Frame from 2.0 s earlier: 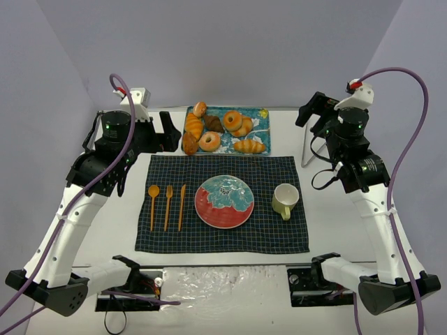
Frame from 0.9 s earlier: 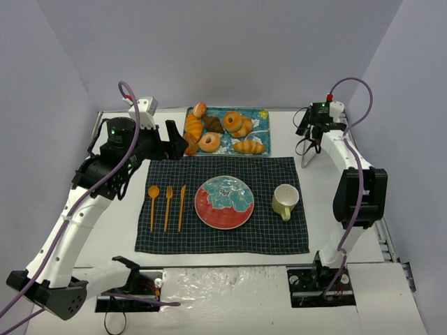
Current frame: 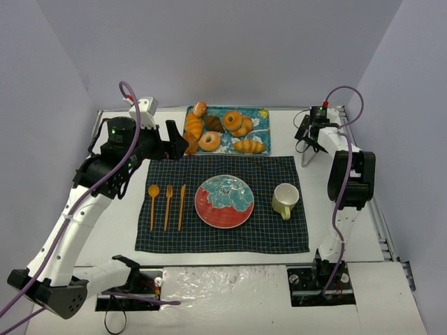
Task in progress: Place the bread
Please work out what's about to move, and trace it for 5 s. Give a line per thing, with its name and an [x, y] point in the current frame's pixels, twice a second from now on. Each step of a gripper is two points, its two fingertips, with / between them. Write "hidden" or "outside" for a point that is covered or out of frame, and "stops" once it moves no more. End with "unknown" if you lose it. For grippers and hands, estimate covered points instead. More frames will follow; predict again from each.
metal tongs: [314, 142] [314, 142] [314, 142] [314, 142] [313, 143] [314, 141] [318, 133] [321, 127] [297, 124] [283, 126] [271, 132]
right gripper: [297, 138]/[322, 150] [295, 142]/[322, 154] [296, 143]/[323, 154] [297, 143]/[323, 154] [300, 145]/[320, 153] [305, 145]/[319, 150] [308, 140]/[321, 144] [311, 134]/[325, 138] [289, 131]/[304, 132] [280, 134]/[293, 130] [269, 140]/[283, 133]

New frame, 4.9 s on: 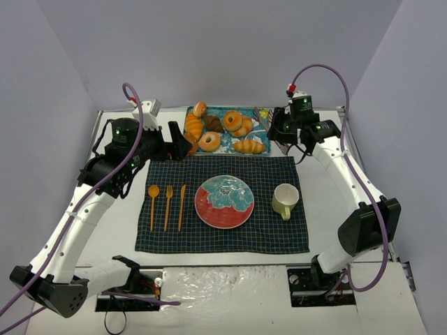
metal tongs: [273, 131] [265, 139] [238, 147] [223, 147] [209, 146] [202, 146] [200, 149] [198, 151] [198, 152] [198, 150] [199, 146]
left gripper: [156, 126]/[172, 122] [156, 126]/[172, 122] [155, 126]/[171, 122] [153, 126]/[169, 123] [147, 124]/[163, 119] [142, 124]/[158, 119] stops
right gripper: [270, 138]/[285, 132] [262, 146]/[275, 137] [238, 154]/[247, 146] [223, 153]/[232, 144] [208, 152]/[217, 144] [200, 153]/[210, 144] [197, 156]/[209, 147] [195, 159]/[206, 150] [195, 159]/[205, 152] [196, 157]/[205, 150] [197, 154]/[206, 147]

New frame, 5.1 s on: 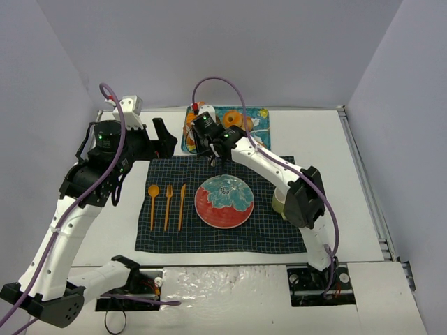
metal tongs: [200, 145] [217, 155] [239, 179] [246, 206] [240, 212] [239, 211] [241, 205] [255, 176] [288, 134] [314, 124] [318, 134]
oval brown bread: [191, 133] [204, 142] [221, 164] [229, 194] [223, 200] stops
right gripper: [198, 153]/[207, 146] [216, 163]/[225, 156] [239, 188]/[248, 180] [245, 213]/[254, 205] [239, 219]/[248, 211] [238, 220]/[249, 209] [239, 213]/[251, 203] [252, 184]/[265, 177] [283, 141]/[298, 138] [303, 132]/[318, 136] [307, 139]/[323, 145]

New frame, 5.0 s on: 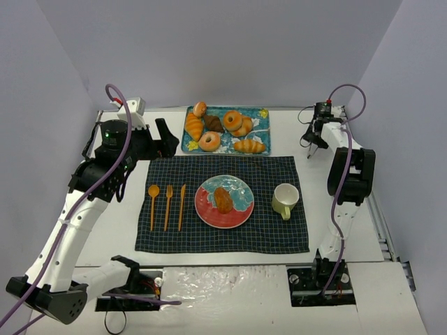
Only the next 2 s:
metal tongs: [318, 134] [316, 141] stops
right gripper: [307, 139]/[323, 145] [305, 142]/[322, 149] [303, 143]/[325, 152] [297, 139]/[321, 148] [271, 116]/[289, 120]

